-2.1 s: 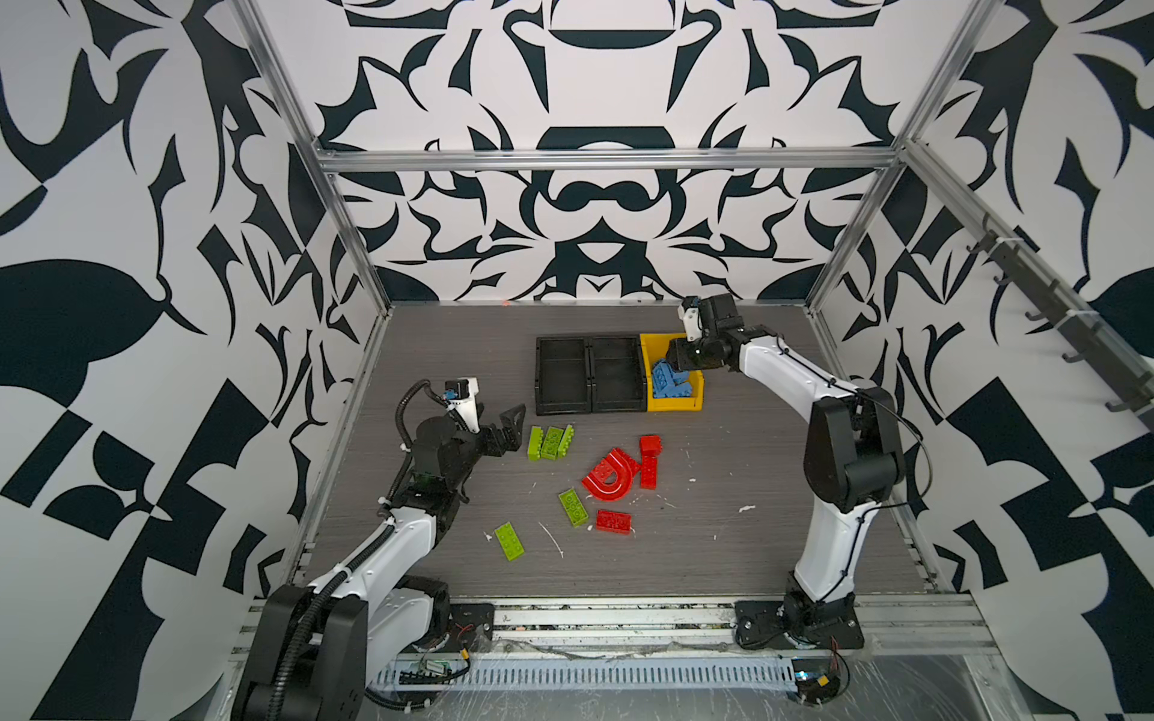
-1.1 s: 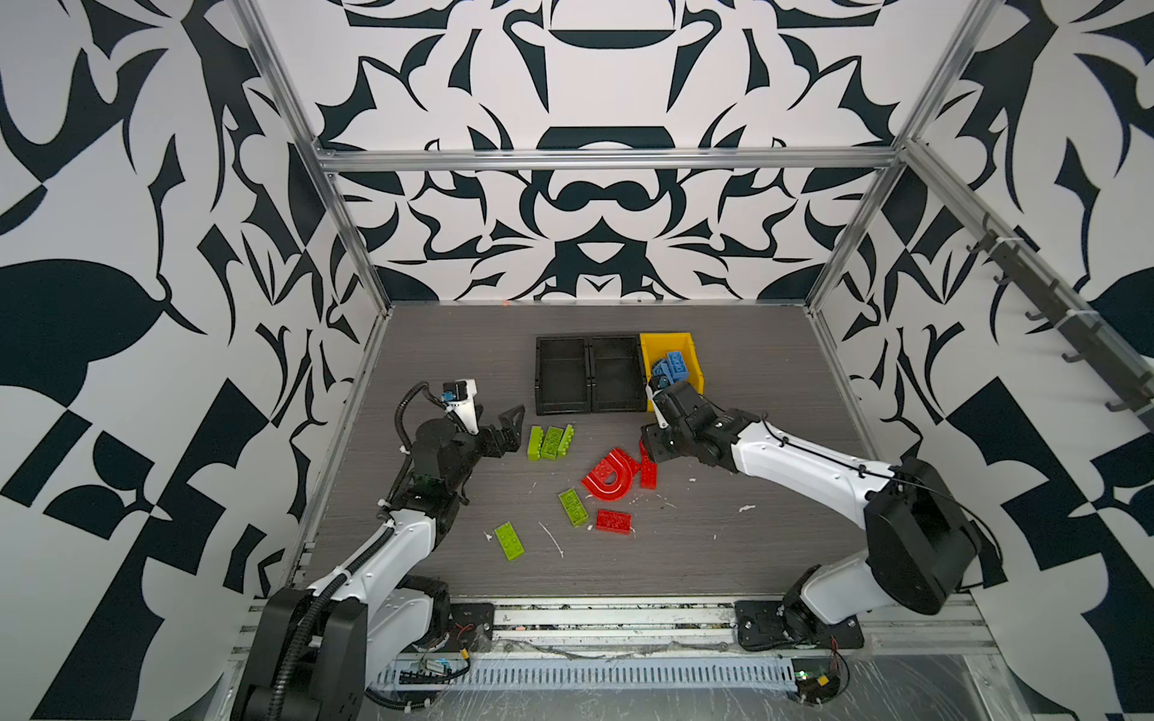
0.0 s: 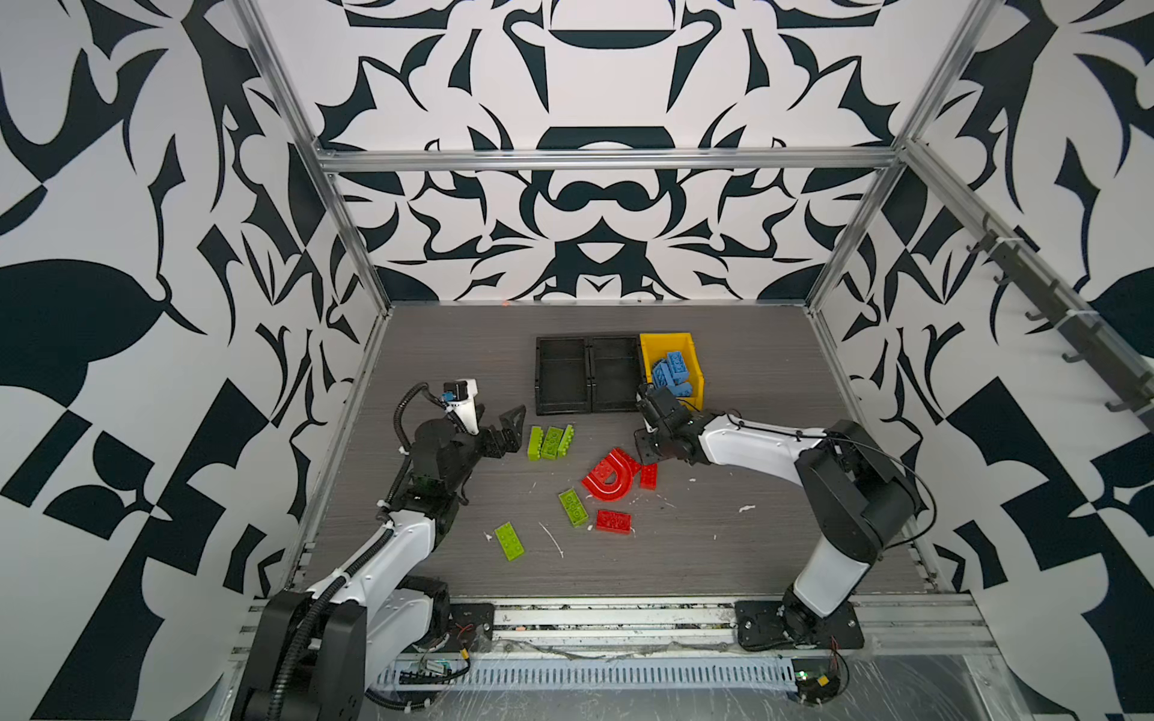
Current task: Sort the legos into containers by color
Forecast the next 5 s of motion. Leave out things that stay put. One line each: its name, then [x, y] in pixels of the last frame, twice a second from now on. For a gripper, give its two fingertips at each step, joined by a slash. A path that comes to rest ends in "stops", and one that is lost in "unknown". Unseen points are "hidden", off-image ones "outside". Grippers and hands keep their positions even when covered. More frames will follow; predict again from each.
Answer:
small red square brick: [649, 443] [651, 429] [644, 403] [630, 385] [620, 379] [618, 389] stops
right gripper: [640, 438]/[649, 456] [645, 422]/[653, 441] [642, 397]/[650, 415] [628, 377]/[635, 394] [617, 370]/[624, 386] [614, 374]/[628, 397] [623, 422]/[638, 446] [634, 449]/[647, 473] [642, 461]/[653, 485] [654, 460]/[665, 484] [654, 462]/[667, 485]

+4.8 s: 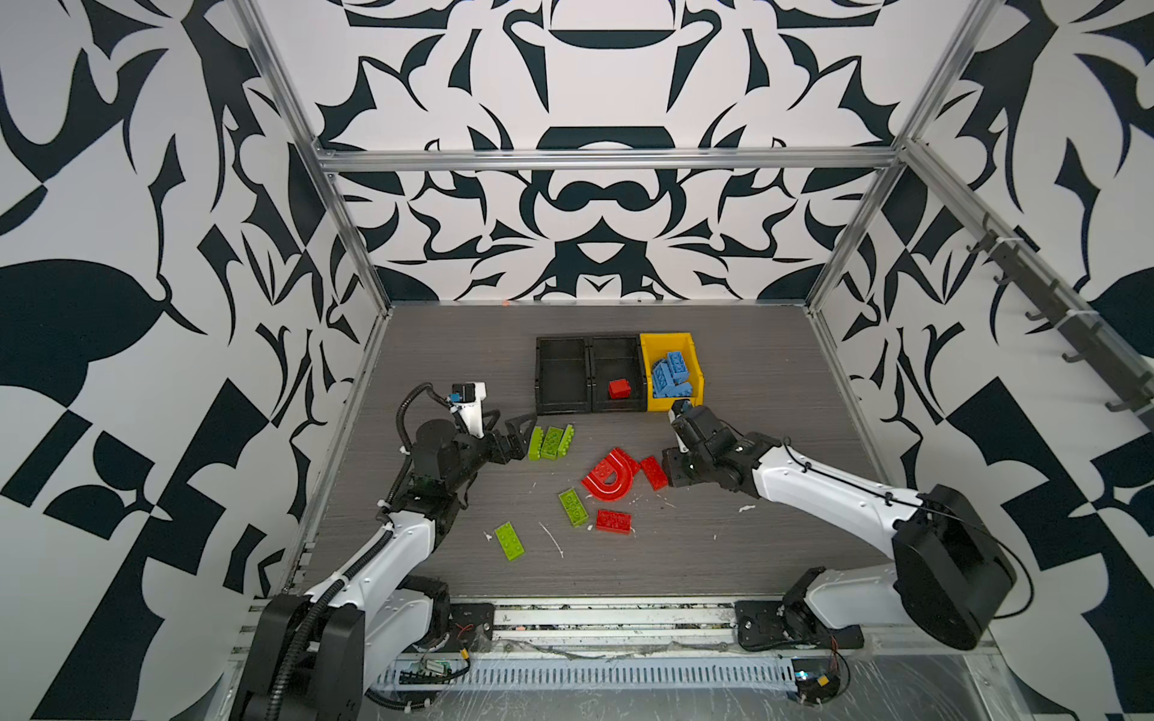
red rectangular brick: [653, 472] [653, 472] [653, 470] [653, 469] [634, 416] [624, 381] [618, 377] [618, 380] hidden [618, 380] [618, 380]
right gripper: [662, 460]/[673, 483] [646, 465]/[662, 487] [646, 467]/[658, 483] [646, 465]/[658, 481] [629, 420]/[641, 436] [619, 381]/[632, 396] [615, 375]/[627, 389] [606, 370]/[624, 391] [600, 431]/[619, 452] [607, 492]/[630, 515] [606, 514]/[628, 539]

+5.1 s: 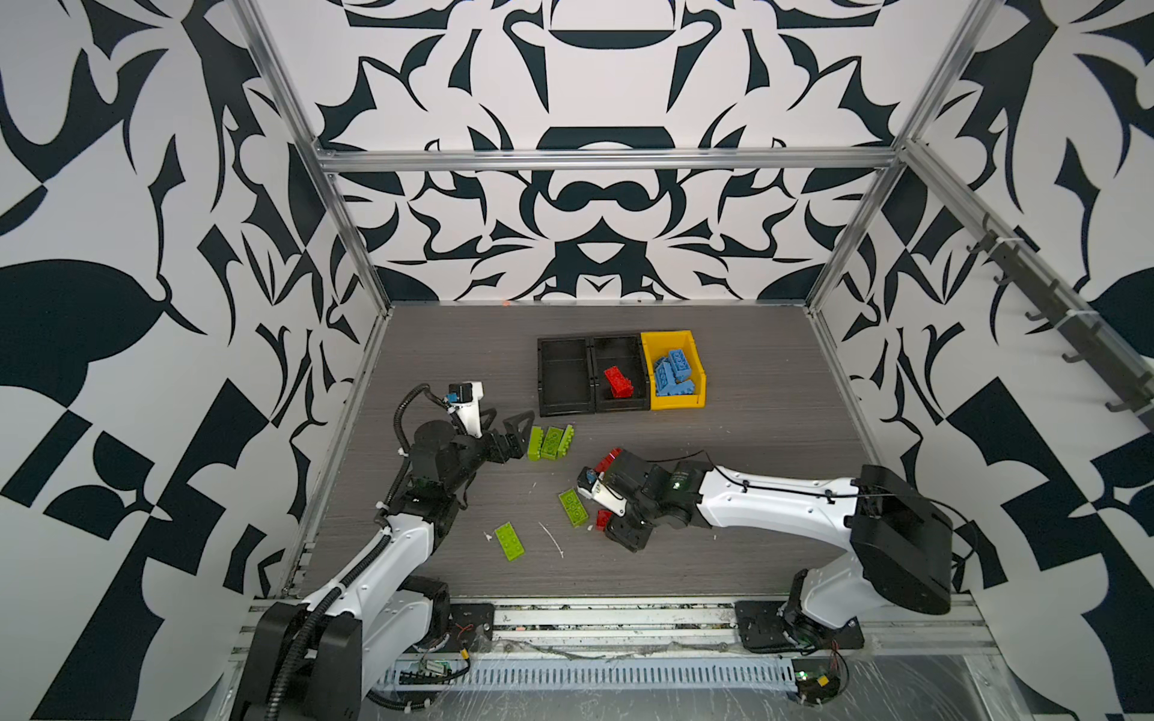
red rectangular brick: [613, 521] [613, 521] [613, 521] [611, 512] [620, 451] [619, 380] [614, 371] stops
right gripper: [606, 517]/[627, 543] [606, 517]/[627, 541] [609, 516]/[622, 535] [609, 507]/[622, 529] [618, 456]/[632, 474] [620, 382]/[630, 398] [619, 371]/[629, 389] [617, 364]/[629, 385] [607, 426]/[625, 448] [611, 466]/[629, 489] [609, 469]/[627, 492]

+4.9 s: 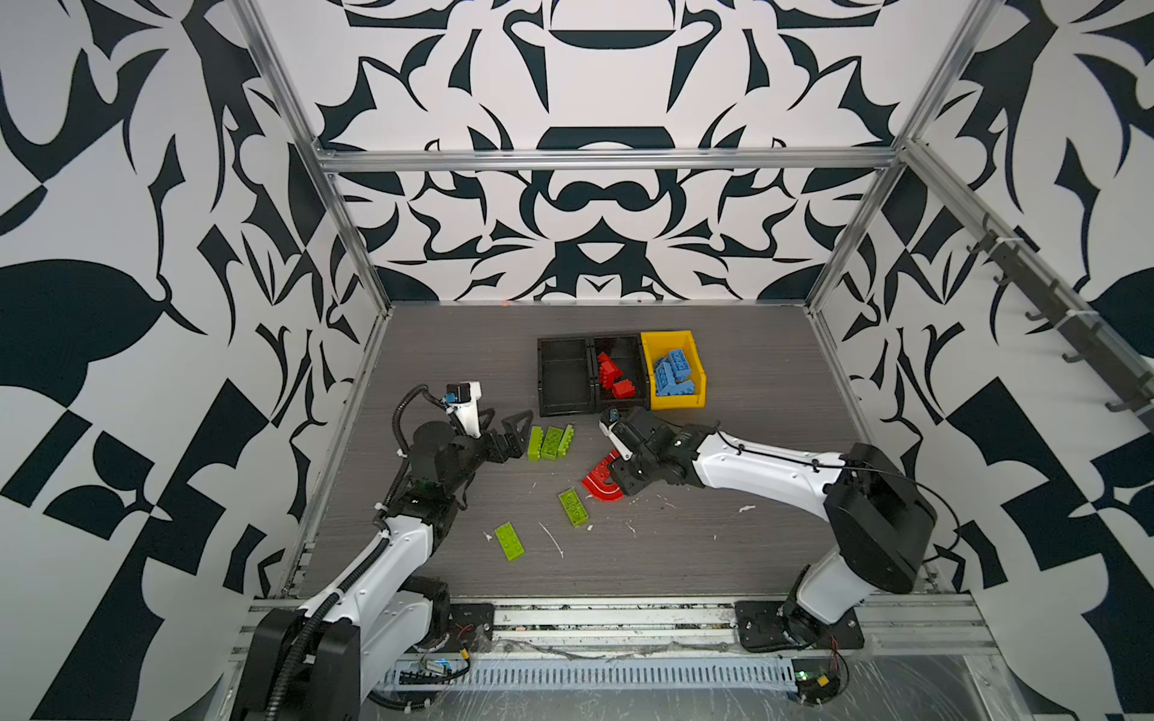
red arch piece: [606, 479] [606, 479] [603, 479] [597, 480] [587, 483] [587, 483] [586, 483] [586, 480] [591, 460] [608, 409] [620, 382]
right gripper: [609, 469]/[627, 492] [608, 470]/[626, 494] [608, 468]/[624, 491] [609, 464]/[623, 486] [602, 465]/[616, 487] [580, 471]/[598, 494] [568, 474]/[588, 497] [572, 475]/[586, 493] [578, 453]/[593, 471] [598, 402]/[611, 420] [610, 371]/[622, 389]

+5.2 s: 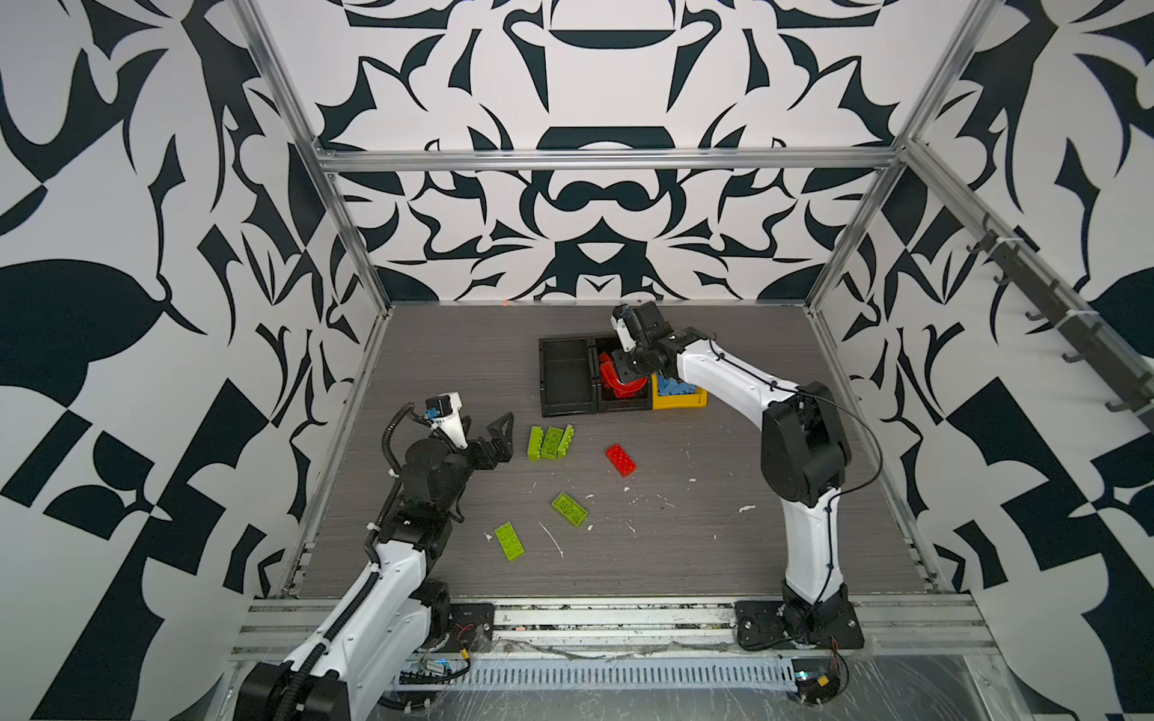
red rectangular brick: [620, 460] [620, 460] [620, 460] [620, 460] [620, 460] hidden hidden [630, 400] [633, 371] [631, 375] hidden
right gripper: [613, 364]/[624, 382] [610, 358]/[625, 380] [610, 385]/[627, 406] [604, 445]/[624, 467] [607, 449]/[626, 469] [609, 454]/[626, 471] [616, 438]/[629, 453] [623, 397]/[635, 413] [625, 364]/[637, 381] [618, 366]/[631, 386] [580, 414]/[596, 436]

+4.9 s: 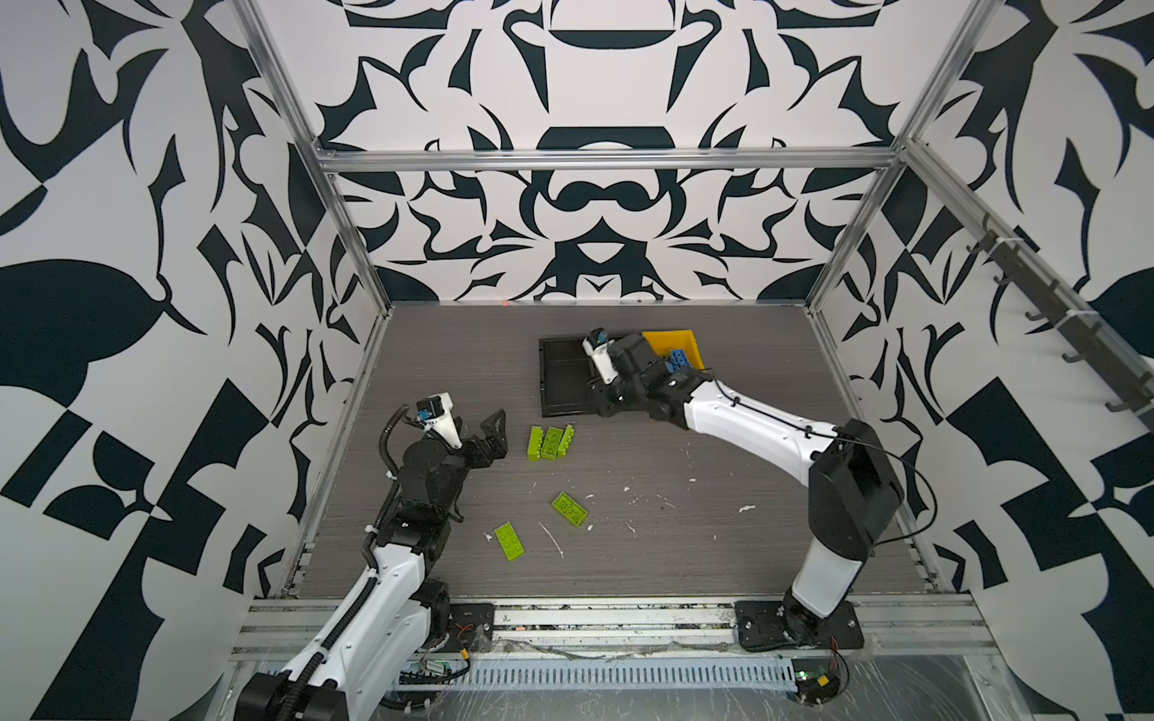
green rectangular brick: [508, 541] [508, 541] [508, 541] [508, 541] [508, 541] [508, 541] [526, 510] [548, 456] [574, 393] [579, 372] [572, 370]
left gripper: [503, 409]/[505, 452] [471, 412]/[479, 448] [461, 413]/[471, 447] [456, 417]/[468, 449] [454, 420]/[467, 451] [454, 420]/[467, 451] [467, 415]/[474, 449] [478, 413]/[480, 449] [511, 411]/[508, 444] [537, 441]/[531, 473] [545, 465]/[536, 496]
right gripper: [593, 395]/[608, 416] [527, 491]/[548, 516] [500, 525]/[523, 549] [492, 534]/[515, 558] [493, 539]/[515, 559] [498, 543]/[516, 557] [516, 510]/[532, 528] [539, 458]/[555, 476] [566, 395]/[581, 411] [573, 374]/[586, 390] [566, 370]/[579, 388]

